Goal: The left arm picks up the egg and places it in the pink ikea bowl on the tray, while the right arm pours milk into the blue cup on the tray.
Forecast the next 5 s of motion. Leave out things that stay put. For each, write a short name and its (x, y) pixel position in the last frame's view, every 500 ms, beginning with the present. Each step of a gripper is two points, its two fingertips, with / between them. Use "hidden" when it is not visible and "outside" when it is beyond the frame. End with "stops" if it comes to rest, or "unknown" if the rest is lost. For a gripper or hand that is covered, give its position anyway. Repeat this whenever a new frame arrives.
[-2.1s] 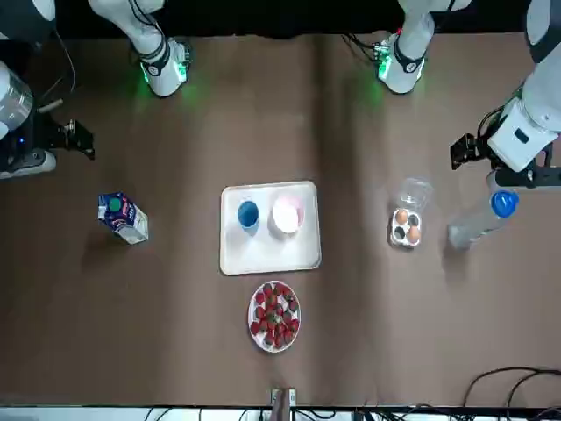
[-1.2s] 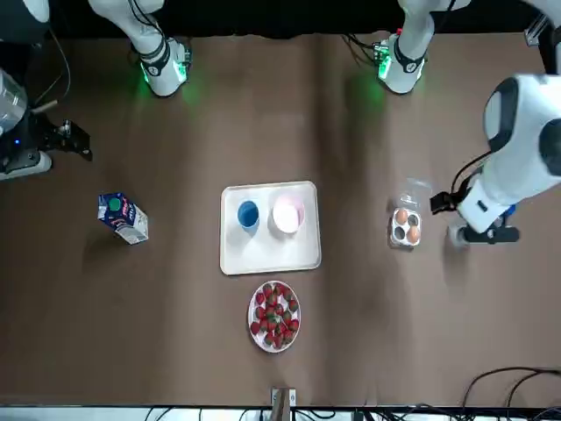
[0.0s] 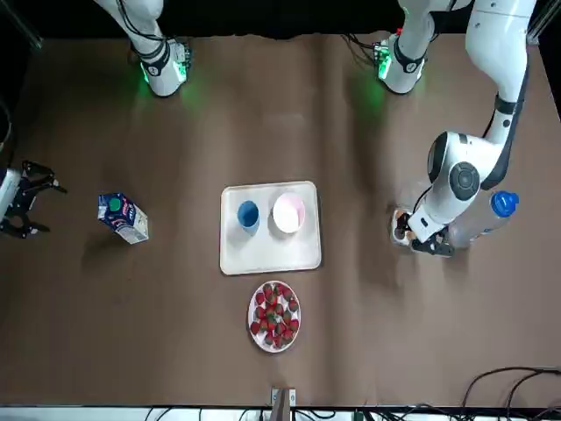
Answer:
brown egg: (413, 234) (413, 234) (413, 234) (413, 234) (413, 234) (413, 234) (413, 234) (413, 235) (413, 237) (419, 235) (396, 226)
left gripper: (67, 191)/(49, 230) (75, 188)/(67, 228) (84, 192)/(80, 231) (94, 199)/(92, 235) (104, 197)/(104, 232) (110, 197)/(112, 232) (117, 198)/(118, 232) (118, 200)/(118, 233) (118, 204)/(116, 235) stops
right gripper: (399, 231)/(418, 242) (399, 232)/(418, 244) (400, 232)/(418, 243) (402, 231)/(418, 242) (404, 231)/(418, 242) (405, 231)/(418, 242) (405, 231)/(418, 242) (405, 231)/(418, 242) (407, 232)/(419, 242) (412, 231)/(425, 241) (389, 221)/(403, 232)

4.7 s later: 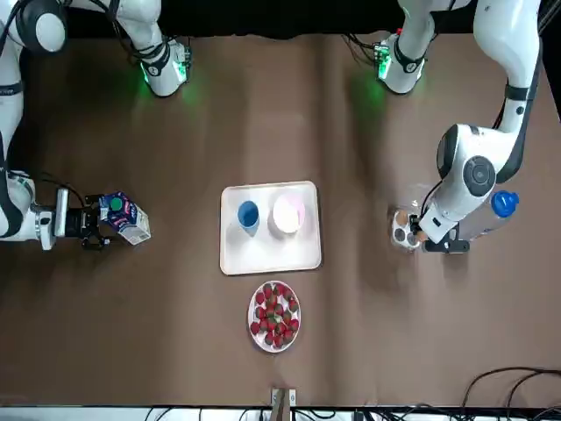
blue and white milk carton: (125, 218) (125, 218) (125, 218) (126, 218) (127, 218) (122, 223) (118, 222) (128, 217) (151, 211) (179, 204) (207, 197)
brown egg: (422, 234) (384, 222) (346, 210) (317, 210) (288, 211) (288, 213) hidden (296, 214) stops
left gripper: (118, 207)/(116, 237) (120, 209)/(117, 237) (122, 212)/(119, 238) (125, 213)/(123, 236) (129, 214)/(128, 233) (125, 216)/(126, 235) (117, 210)/(121, 234) (127, 204)/(131, 232) (151, 198)/(154, 225) (180, 191)/(181, 218) (209, 185)/(209, 210)
right gripper: (415, 230)/(428, 240) (377, 217)/(390, 228) (339, 204)/(352, 215) (310, 204)/(322, 215) (281, 206)/(294, 218) (281, 207)/(294, 220) (278, 210)/(294, 226) (319, 223)/(339, 236) (363, 212)/(387, 222) (406, 189)/(433, 196) (449, 165)/(479, 170)

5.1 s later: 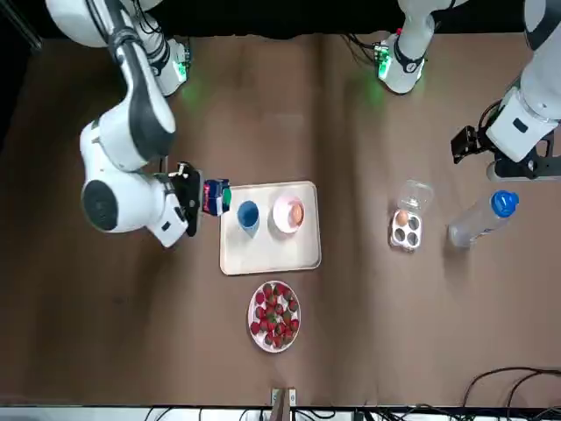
blue and white milk carton: (210, 196) (213, 197) (216, 198) (216, 200) (202, 207) (169, 217) (147, 221) (125, 225) (111, 228) stops
left gripper: (213, 184)/(213, 209) (215, 185)/(215, 210) (218, 186)/(217, 211) (218, 188)/(217, 212) (203, 194)/(202, 219) (168, 201)/(169, 229) (147, 206)/(147, 234) (125, 212)/(125, 238) (112, 215)/(112, 241) stops

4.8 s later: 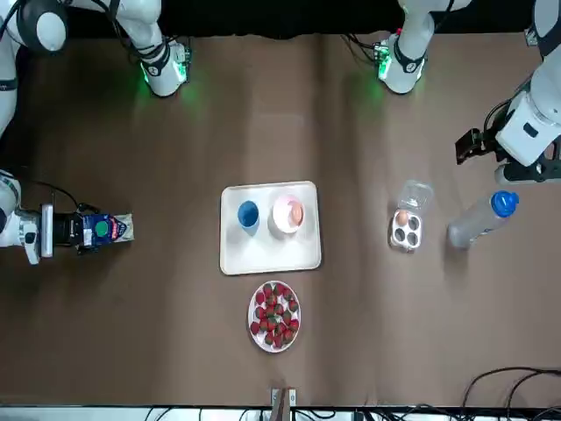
left gripper: (111, 218)/(111, 241) (112, 215)/(112, 242) (112, 212)/(112, 242) (112, 207)/(111, 243) (108, 204)/(108, 242) (101, 201)/(101, 239) (88, 199)/(86, 235) (75, 198)/(72, 234) (65, 197)/(61, 232) (65, 195)/(55, 228) (78, 195)/(58, 219)

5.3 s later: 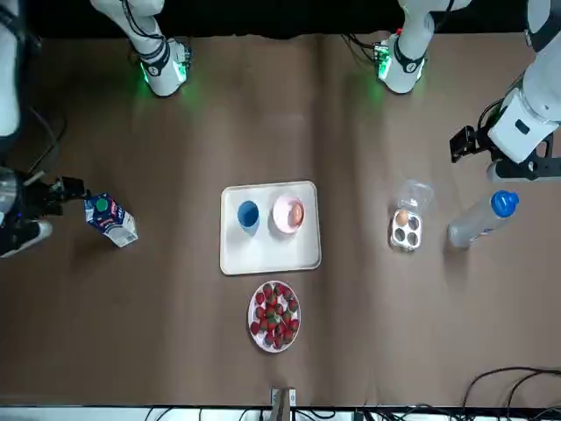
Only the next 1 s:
left gripper: (90, 196)/(63, 211) (106, 185)/(72, 194) (104, 162)/(70, 168)

